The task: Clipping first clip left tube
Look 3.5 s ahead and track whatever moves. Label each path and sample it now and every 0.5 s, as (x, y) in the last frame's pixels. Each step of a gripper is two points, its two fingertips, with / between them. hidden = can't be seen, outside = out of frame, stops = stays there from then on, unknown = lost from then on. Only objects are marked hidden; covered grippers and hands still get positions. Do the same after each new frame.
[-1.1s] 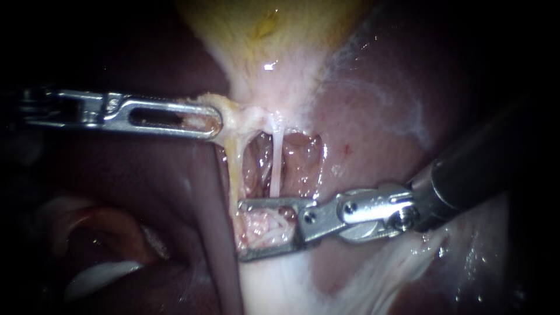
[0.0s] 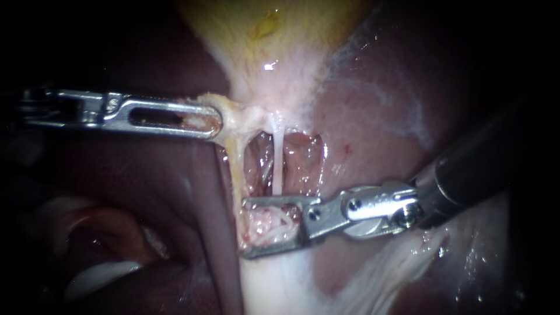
white surgical clip: (271, 226) (271, 221) (271, 216) (267, 216) (253, 225) (238, 232) (230, 236) (226, 237)
right gripper: (244, 202)/(244, 255) (245, 197)/(244, 250) (247, 192)/(244, 245) (241, 194)/(238, 246) (223, 206)/(224, 255) (208, 215)/(210, 262) (200, 225)/(202, 257) (197, 235)/(198, 245)

